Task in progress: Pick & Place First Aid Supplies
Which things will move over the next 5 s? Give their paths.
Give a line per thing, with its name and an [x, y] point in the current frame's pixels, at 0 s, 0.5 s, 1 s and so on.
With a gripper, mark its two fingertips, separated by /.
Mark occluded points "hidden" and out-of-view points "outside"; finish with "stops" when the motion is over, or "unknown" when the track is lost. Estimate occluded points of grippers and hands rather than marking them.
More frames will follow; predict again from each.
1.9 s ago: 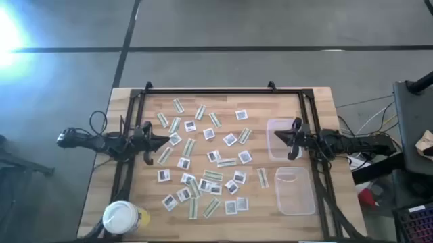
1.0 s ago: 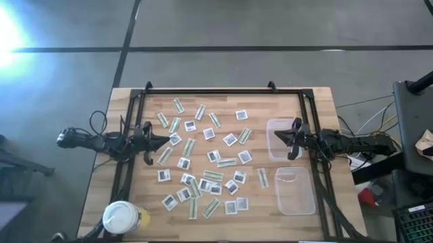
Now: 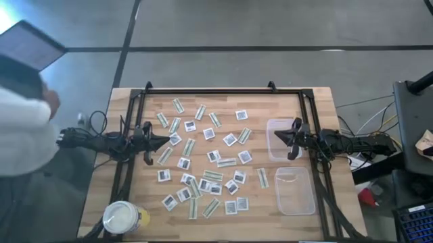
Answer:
robot's left gripper: [171, 141]/[171, 141] [171, 141]/[171, 141] [171, 139]/[171, 139] [171, 138]/[171, 140] [168, 129]/[170, 134] [166, 126]/[168, 131] [165, 119]/[168, 124] [160, 114]/[164, 117] [159, 124]/[163, 127] [165, 141]/[169, 144] [166, 152]/[170, 154]

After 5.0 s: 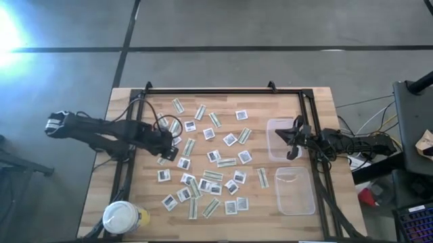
square white wipe packet: [164, 175] [164, 175] hidden hidden hidden hidden hidden hidden [171, 171] [177, 163] [190, 155]
robot's left gripper: [166, 152]/[170, 154] [160, 164]/[165, 166] [158, 173]/[163, 174] [154, 173]/[160, 174] [154, 174]/[160, 174] [156, 173]/[161, 174] [160, 173]/[161, 173] [161, 173]/[161, 173] [168, 169]/[168, 169] [171, 161]/[171, 161] [185, 155]/[185, 155]
robot's right gripper: [275, 131]/[275, 131] [275, 130]/[275, 130] [275, 130]/[275, 130] [275, 130]/[275, 130] [275, 130]/[275, 130] [275, 130]/[275, 130] [275, 130]/[275, 130] [275, 130]/[275, 130] [277, 129]/[277, 129] [282, 132]/[282, 132] [284, 130]/[284, 130]

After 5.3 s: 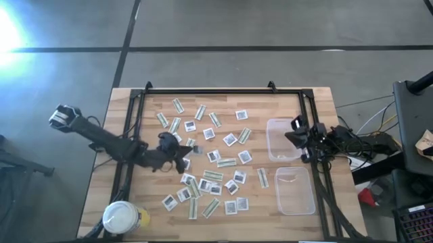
square white wipe packet: [197, 150] [204, 141] [209, 136] [211, 136] [212, 138] [212, 138] [212, 137] [214, 137] [225, 135] [248, 127] [264, 125]
robot's left gripper: [193, 147]/[193, 147] [203, 139]/[203, 139] [205, 133]/[205, 133] [206, 134]/[206, 134] [207, 135]/[207, 135] [207, 135]/[207, 135] [207, 135]/[207, 135] [207, 135]/[207, 135] [207, 135]/[207, 135] [205, 133]/[208, 138] [205, 133]/[207, 139]
robot's right gripper: [284, 135]/[284, 135] [273, 135]/[273, 135] [250, 138]/[250, 138] [238, 138]/[239, 133] [226, 145]/[227, 137] [218, 143]/[219, 135] [216, 139]/[217, 135] [218, 137]/[218, 137] [230, 137]/[230, 137] [255, 125]/[255, 125] [272, 125]/[272, 125]

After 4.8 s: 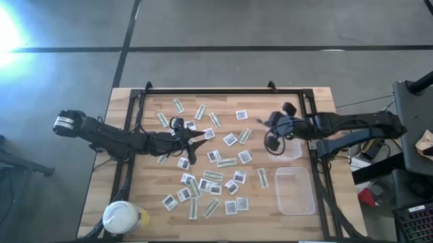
square white wipe packet: [261, 122] [269, 128] [277, 135] hidden hidden hidden hidden hidden hidden hidden hidden
robot's left gripper: [205, 133]/[207, 139] [205, 133]/[207, 139] [206, 132]/[208, 138] [206, 131]/[208, 137] [205, 132]/[207, 138] [202, 132]/[205, 137] [195, 127]/[198, 133] [182, 124]/[186, 130] [176, 138]/[181, 145] [181, 162]/[185, 167] [186, 172]/[191, 177]
robot's right gripper: [265, 124]/[265, 124] [279, 128]/[279, 127] [284, 135]/[284, 135] [283, 142]/[283, 142] [282, 142]/[282, 142] [283, 141]/[285, 138] [280, 137]/[284, 132] [272, 145]/[275, 142] [266, 139]/[268, 136] [262, 128]/[264, 125] [262, 129]/[264, 126]

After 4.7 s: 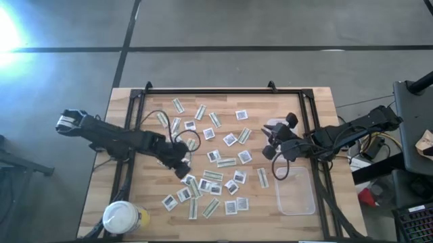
robot's left gripper: [183, 168]/[188, 172] [186, 175]/[191, 180] [188, 177]/[193, 182] [188, 178]/[194, 183] [188, 178]/[194, 183] [188, 179]/[193, 184] [188, 180]/[193, 184] [188, 179]/[193, 184] [190, 179]/[192, 181] [193, 180]/[193, 180] [193, 180]/[193, 180]

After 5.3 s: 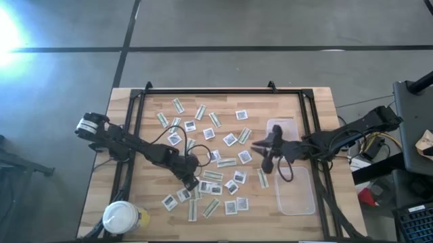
wrapped adhesive bandage: [196, 190] [196, 190] [196, 190] [196, 190] [196, 190] [196, 190] [196, 190] [196, 189] [196, 190] [201, 182] [208, 172]
robot's left gripper: [193, 181]/[193, 181] [193, 181]/[193, 181] [190, 177]/[193, 181] [191, 178]/[194, 182] [193, 177]/[195, 181] [193, 179]/[196, 183] [192, 179]/[195, 184] [194, 179]/[195, 180] [194, 182]/[194, 182] [195, 177]/[195, 177] [203, 167]/[203, 167]
robot's right gripper: [251, 149]/[252, 146] [249, 156]/[249, 153] [249, 155]/[249, 153] [249, 155]/[249, 153] [249, 155]/[249, 153] [249, 155]/[249, 153] [249, 155]/[249, 153] [249, 155]/[249, 153] [249, 155]/[249, 153] [249, 156]/[249, 154] [246, 158]/[246, 156]

